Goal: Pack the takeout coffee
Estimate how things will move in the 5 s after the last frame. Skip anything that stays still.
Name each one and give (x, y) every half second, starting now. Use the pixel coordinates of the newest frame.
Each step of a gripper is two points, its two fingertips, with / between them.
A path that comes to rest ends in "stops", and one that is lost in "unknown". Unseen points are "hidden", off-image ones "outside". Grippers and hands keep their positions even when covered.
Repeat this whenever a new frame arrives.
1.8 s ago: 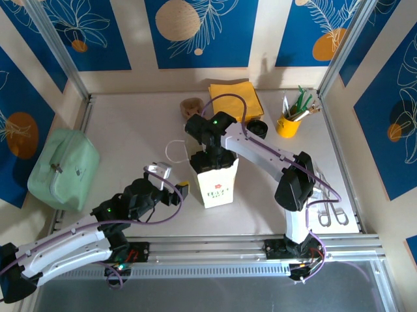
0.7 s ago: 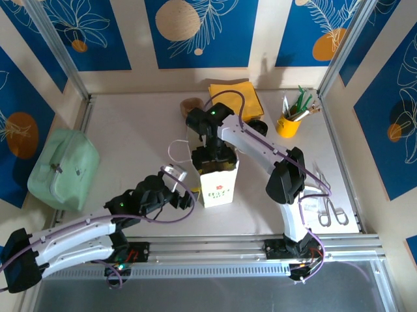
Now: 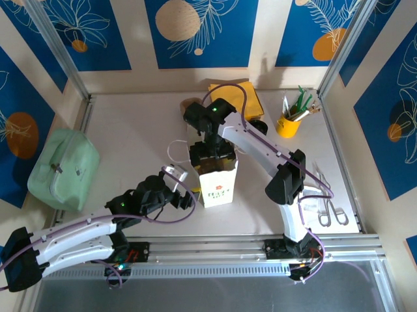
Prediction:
robot's left gripper: (180, 174)/(198, 189) (180, 174)/(198, 188) (179, 174)/(197, 188) (178, 173)/(196, 186) (166, 168)/(187, 180) (159, 167)/(182, 178) (158, 166)/(181, 178) (159, 167)/(181, 178) (159, 169)/(181, 181) stops
robot's right gripper: (201, 167)/(224, 161) (201, 165)/(224, 160) (200, 162)/(223, 156) (200, 152)/(220, 147) (210, 132)/(232, 128) (255, 111)/(277, 112) (298, 105)/(316, 112) (308, 107)/(318, 113) (308, 112)/(315, 116) (306, 111)/(312, 115) (306, 111)/(310, 113)

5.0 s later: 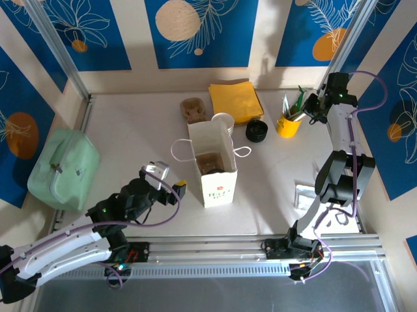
white wrapped straw: (295, 120) (295, 120) (293, 118) (291, 115) (291, 116) (291, 116) (291, 116) (291, 116) (292, 115) (291, 112) (280, 105)
robot's right gripper: (306, 111)/(310, 113) (305, 109)/(308, 111) (303, 109)/(306, 110) (299, 104)/(303, 106) (300, 106)/(305, 109) (302, 108)/(305, 110) (302, 110)/(305, 112) (300, 113)/(303, 115) (301, 110)/(303, 111) (306, 105)/(308, 106) (303, 103)/(306, 103)

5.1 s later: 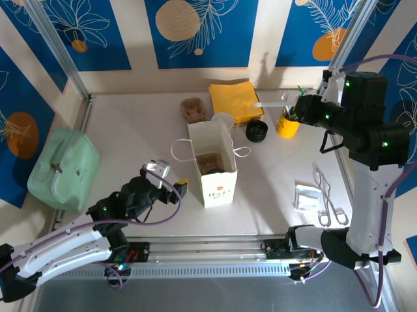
white wrapped straw: (277, 104) (226, 130) (211, 139) (202, 142) (200, 148) hidden hidden hidden hidden hidden hidden
robot's right gripper: (299, 103)/(301, 104) (247, 122)/(249, 121) (220, 129)/(223, 128) (205, 132)/(207, 131) (201, 136)/(204, 135) (199, 137)/(205, 135) (195, 134)/(205, 131) (228, 124)/(240, 122) (247, 97)/(261, 98) (240, 96)/(252, 96) (238, 106)/(253, 107)

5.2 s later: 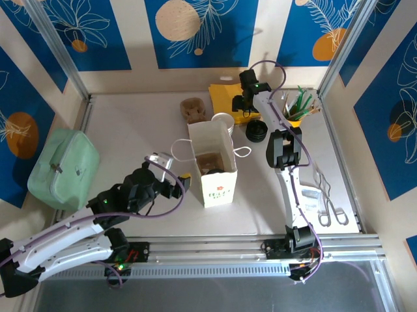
yellow napkin: (235, 101) (235, 101) (235, 101) (235, 101) (236, 98) (246, 67) (244, 70) (219, 130) (213, 138) (210, 146) (210, 150)
robot's left gripper: (165, 163)/(188, 174) (164, 164)/(187, 175) (162, 164)/(185, 175) (162, 164)/(185, 175) (162, 164)/(185, 175) (159, 165)/(183, 176) (155, 164)/(179, 174) (155, 166)/(178, 176) stops
robot's right gripper: (238, 109)/(252, 109) (239, 110)/(251, 110) (242, 110)/(249, 110) (239, 107)/(244, 108) (241, 100)/(243, 101) (254, 71)/(256, 72) (258, 78)/(260, 78) (235, 131)/(237, 130) (228, 137)/(230, 137) (221, 148)/(222, 148) (221, 156)/(221, 155)

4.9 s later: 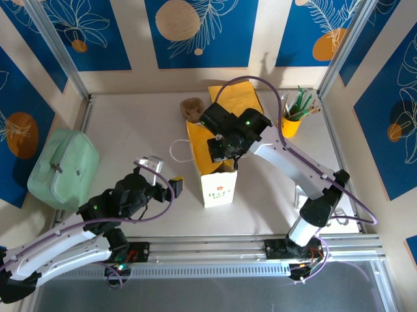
yellow napkin: (210, 149) (211, 154) (214, 159) stops
robot's left gripper: (157, 168)/(180, 177) (157, 169)/(180, 178) (155, 169)/(179, 179) (155, 169)/(178, 178) (154, 169)/(177, 178) (153, 168)/(176, 177) (153, 168)/(177, 177) (150, 167)/(175, 174) (149, 165)/(174, 171) stops
robot's right gripper: (221, 154)/(222, 154) (222, 160)/(223, 160) (216, 155)/(222, 153) (209, 148)/(219, 145) (221, 123)/(236, 118) (250, 95)/(266, 94) (251, 89)/(265, 90) (243, 95)/(256, 96) (238, 98)/(253, 99) (235, 106)/(250, 106) (234, 107)/(249, 106)

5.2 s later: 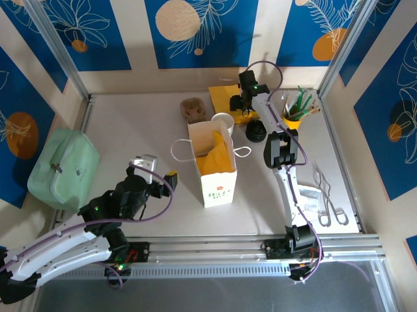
yellow napkin: (235, 103) (237, 101) (240, 89) (244, 76) (243, 69) (221, 103) (210, 132) (211, 146) (214, 156) stops
robot's right gripper: (235, 108)/(249, 108) (241, 108)/(248, 108) (240, 106)/(244, 107) (246, 83)/(247, 83) (254, 70)/(255, 71) (232, 106)/(233, 107) (223, 136)/(224, 136) (218, 150)/(219, 150) (217, 159)/(220, 158) (209, 148)/(220, 145) (213, 156)/(220, 154)

